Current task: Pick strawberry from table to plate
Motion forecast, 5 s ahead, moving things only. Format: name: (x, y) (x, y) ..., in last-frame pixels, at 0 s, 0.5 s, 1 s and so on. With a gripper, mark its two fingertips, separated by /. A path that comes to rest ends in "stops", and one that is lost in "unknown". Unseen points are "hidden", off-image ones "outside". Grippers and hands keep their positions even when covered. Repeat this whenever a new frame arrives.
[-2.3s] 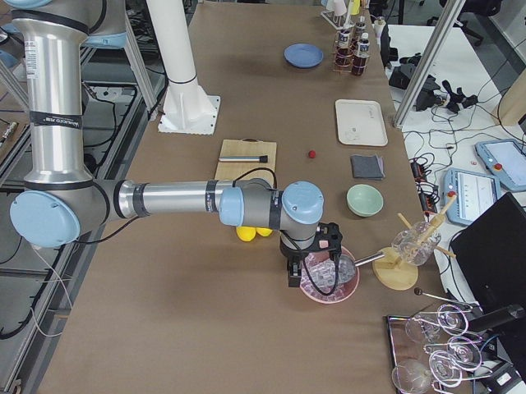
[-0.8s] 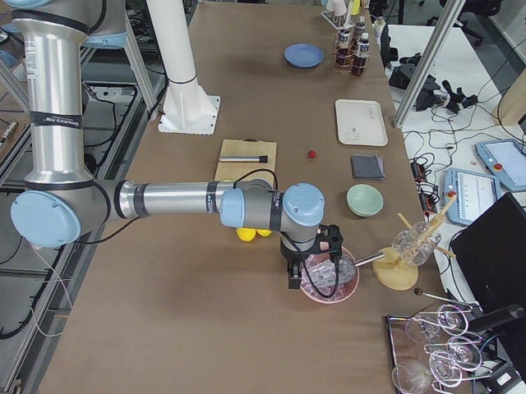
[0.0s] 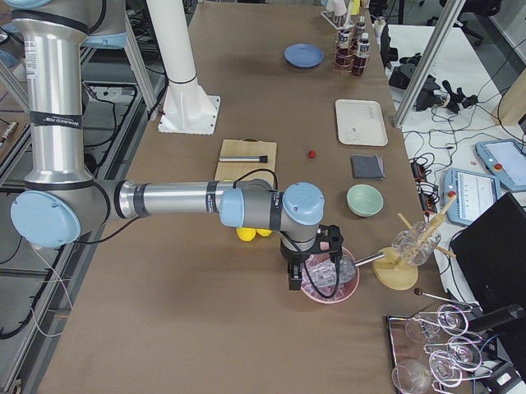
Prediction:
robot's left gripper: outside/(298, 0) outside outside outside outside (305, 1)/(303, 8) (310, 23)/(308, 29) (308, 36)/(306, 42) (307, 39)/(304, 44) (306, 41)/(304, 45) (305, 43)/(303, 47)
robot's right gripper: (292, 254)/(293, 284) (289, 255)/(290, 286) (289, 256)/(290, 286) (291, 253)/(291, 283) (291, 252)/(292, 282) (292, 245)/(293, 275) (291, 241)/(293, 271) (298, 223)/(301, 251) (302, 202)/(304, 228) (300, 193)/(302, 218) (302, 190)/(303, 215)

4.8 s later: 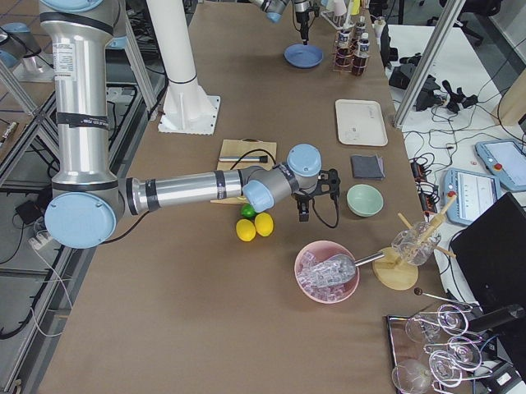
blue plate: (303, 55) (303, 55) (303, 56) (309, 56) (312, 60) (300, 78) (287, 97) (280, 109) (281, 113) stops
robot's left gripper: (305, 42)/(304, 46) (304, 45)/(303, 48) (304, 47)/(304, 48) (307, 50)/(307, 50) (310, 51)/(310, 51) (298, 72)/(298, 73) (278, 91)/(278, 92) (277, 99)/(277, 99) (277, 101)/(277, 102) (276, 101)/(277, 102) (278, 95)/(282, 101)
robot's right gripper: (301, 191)/(303, 216) (302, 190)/(304, 215) (302, 190)/(303, 214) (307, 176)/(308, 200) (314, 154)/(314, 176) (310, 136)/(311, 156) (305, 128)/(305, 147) (303, 127)/(303, 145) (301, 123)/(300, 141) (300, 127)/(299, 144) (303, 130)/(302, 147)

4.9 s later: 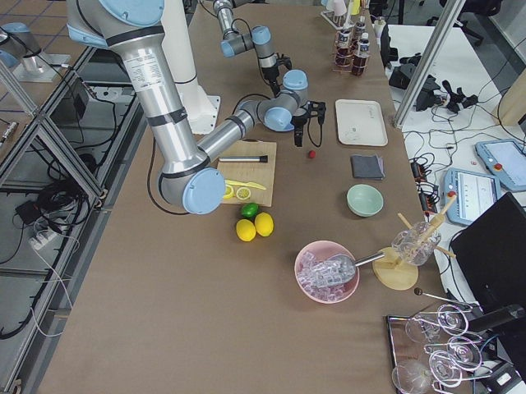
red strawberry: (311, 154) (311, 154) (311, 154) (312, 153) (314, 150) (316, 146) (313, 131) (304, 115) (293, 112) (282, 108) (281, 112)
robot's left gripper: (277, 97)/(280, 102) (282, 90)/(287, 96) (285, 88)/(290, 94) (287, 87)/(291, 93) (288, 87)/(292, 93) (290, 84)/(295, 90) (296, 69)/(299, 76) (304, 47)/(305, 56) (311, 25)/(312, 35) (309, 20)/(310, 29) (310, 16)/(310, 26)
robot's right gripper: (302, 130)/(300, 147) (313, 131)/(312, 147) (313, 140)/(314, 155) (312, 148)/(313, 158) (313, 151)/(313, 159) (317, 148)/(317, 153) (316, 128)/(317, 134) (304, 104)/(305, 109) (291, 94)/(292, 99) (280, 102)/(281, 107) (283, 115)/(284, 119)

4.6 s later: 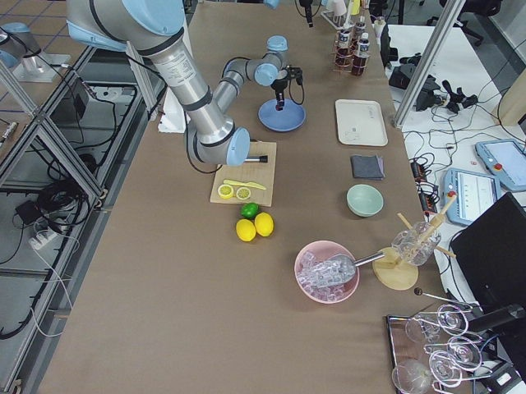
red strawberry: (279, 108) (282, 113) (285, 119) (287, 122) stops
robot's left gripper: (309, 18)/(310, 27) (310, 16)/(310, 25) (310, 16)/(310, 26) (310, 17)/(310, 26) (309, 17)/(310, 27) (310, 17)/(310, 27) (311, 18)/(311, 27) (311, 18)/(311, 27) (309, 3)/(310, 10) outside outside
robot's right gripper: (279, 106)/(280, 111) (285, 116)/(286, 121) (286, 114)/(287, 119) (283, 108)/(286, 118) (284, 105)/(287, 118) (286, 102)/(288, 114) (298, 114)/(301, 125) (317, 162)/(325, 177) (312, 210)/(320, 232) (300, 228)/(306, 252) (294, 236)/(298, 263)

